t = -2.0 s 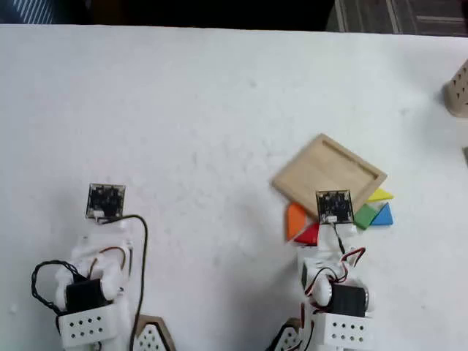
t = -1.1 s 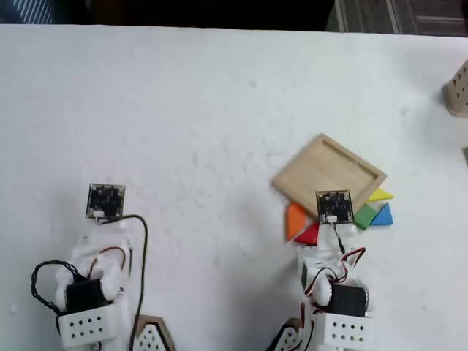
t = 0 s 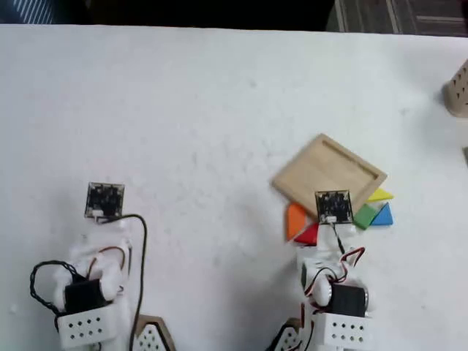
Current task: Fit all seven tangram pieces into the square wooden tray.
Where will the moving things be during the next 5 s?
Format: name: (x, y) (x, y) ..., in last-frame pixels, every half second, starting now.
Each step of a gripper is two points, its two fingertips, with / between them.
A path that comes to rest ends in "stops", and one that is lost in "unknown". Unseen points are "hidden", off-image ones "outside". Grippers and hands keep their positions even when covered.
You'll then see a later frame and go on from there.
square wooden tray: (330, 181) (330, 181) (330, 181) (330, 181) (330, 181) (330, 180) (328, 178) (324, 172) (299, 165) (257, 165) (229, 170)
large yellow triangle: (363, 188) (363, 188) (363, 188) (363, 188) (363, 188) hidden hidden hidden hidden hidden (347, 167)
right gripper: (323, 224)/(331, 224) (355, 235)/(370, 233) (353, 221)/(377, 225) (360, 205)/(386, 210) (357, 188)/(383, 198) (355, 179)/(376, 191) (358, 177)/(370, 187) (354, 172)/(364, 180) (333, 166)/(342, 170) (292, 165)/(302, 165) (262, 167)/(273, 166)

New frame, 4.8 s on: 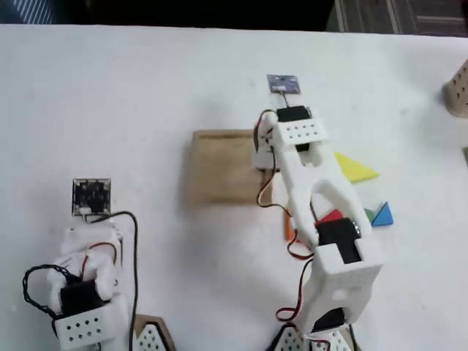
square wooden tray: (231, 167) (225, 174) (221, 178) stops
purple triangle: hidden hidden hidden (331, 264) (331, 264) (331, 264) hidden hidden (327, 228) (326, 217) hidden
large red triangle: (325, 233) (325, 233) (325, 233) (325, 233) (325, 233) (325, 233) (325, 227) (327, 217) (332, 205) (336, 195) (337, 195)
small tan triangle: hidden hidden hidden hidden (327, 186) (327, 186) (326, 185) (324, 182) (322, 178) stops
left gripper: (102, 216)/(110, 216) (102, 216)/(110, 216) (102, 216)/(110, 216) (102, 216)/(113, 218) (102, 216)/(119, 219) stops
right gripper: (265, 165)/(274, 165) (258, 169)/(271, 167) (268, 174)/(285, 173) (319, 199)/(340, 201) (325, 245)/(342, 242) (323, 268)/(339, 261) (322, 261)/(338, 255) (322, 250)/(337, 244) (324, 236)/(339, 230) (322, 220)/(338, 215) (313, 218)/(329, 212)

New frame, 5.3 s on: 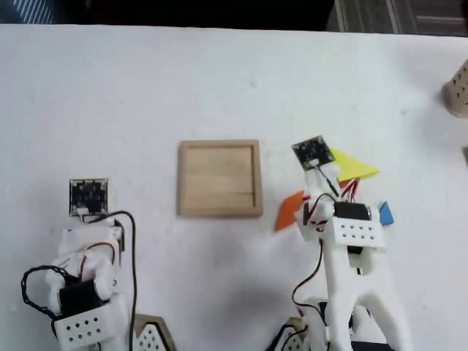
purple triangle: hidden hidden hidden hidden (326, 220) (325, 218) (326, 217) (326, 216) (325, 215) (312, 202) hidden
right gripper: (309, 222)/(325, 215) (310, 229)/(328, 222) (309, 227)/(331, 218) (309, 225)/(334, 215) (308, 223)/(336, 212) (308, 221)/(336, 210) (310, 220)/(336, 210) (312, 219)/(336, 209) (313, 218)/(335, 208) (301, 204)/(322, 195) (234, 181)/(252, 167)

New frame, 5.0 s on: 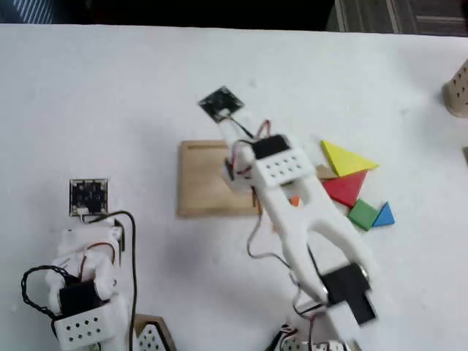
purple triangle: hidden hidden hidden (239, 170) (239, 170) (239, 170) (239, 170) hidden (235, 161) hidden hidden
left gripper: (100, 217)/(117, 220) (98, 203)/(114, 204) (95, 188)/(112, 188) (116, 165)/(133, 165) (167, 139)/(186, 142) (204, 158)/(221, 164) (242, 178)/(256, 186) (231, 167)/(245, 173) (217, 158)/(232, 164) (231, 161)/(246, 167) (206, 159)/(220, 164)
right gripper: (234, 181)/(252, 167) (263, 188)/(283, 180) (291, 196)/(314, 192) (312, 204)/(336, 204) (319, 212)/(343, 213) (321, 214)/(345, 214) stops

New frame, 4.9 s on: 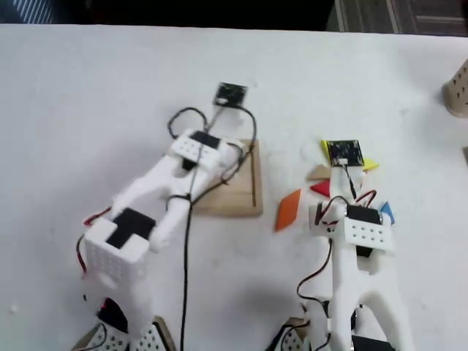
square wooden tray: (221, 178) (217, 174) (212, 172) (215, 179) (214, 196) (214, 196) (212, 194) (208, 191) stops
left gripper: (209, 159)/(223, 165) (193, 159)/(208, 163) (194, 162)/(209, 167) (207, 186)/(220, 193) (205, 206)/(218, 214) (190, 184)/(205, 189) (185, 179)/(200, 184) (180, 176)/(195, 180) (169, 177)/(186, 181) (150, 168)/(169, 170) (148, 168)/(167, 169)
right gripper: (320, 216)/(343, 215) (320, 216)/(343, 215) (320, 216)/(343, 215) (320, 216)/(343, 215) (320, 216)/(343, 215) (320, 216)/(343, 215) (320, 216)/(343, 215) (320, 216)/(343, 215) (318, 214)/(342, 213) (307, 203)/(332, 202) (288, 204)/(313, 200)

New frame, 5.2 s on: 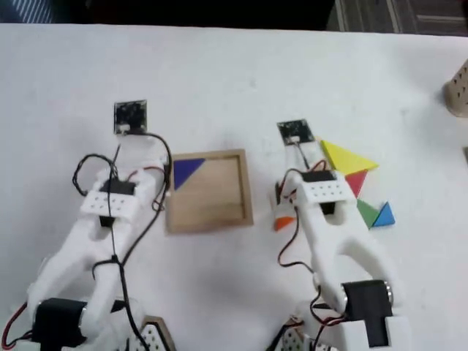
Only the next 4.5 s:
orange parallelogram: (288, 210) (288, 210) (288, 210) (289, 211) (267, 207) (229, 199) (216, 195) hidden hidden hidden
left gripper: (148, 168)/(166, 169) (148, 168)/(166, 169) (149, 168)/(167, 170) (149, 168)/(167, 171) (144, 166)/(162, 168) (136, 162)/(154, 164) (132, 161)/(151, 162) (155, 169)/(173, 172) (194, 183)/(209, 189) (216, 192)/(231, 200)
right gripper: (280, 205)/(305, 200) (271, 209)/(295, 200) (272, 212)/(297, 202) (277, 213)/(299, 205) (257, 209)/(277, 201) (220, 202)/(238, 193) (206, 197)/(226, 188) (222, 187)/(244, 179) (248, 175)/(272, 169) (263, 167)/(288, 162)

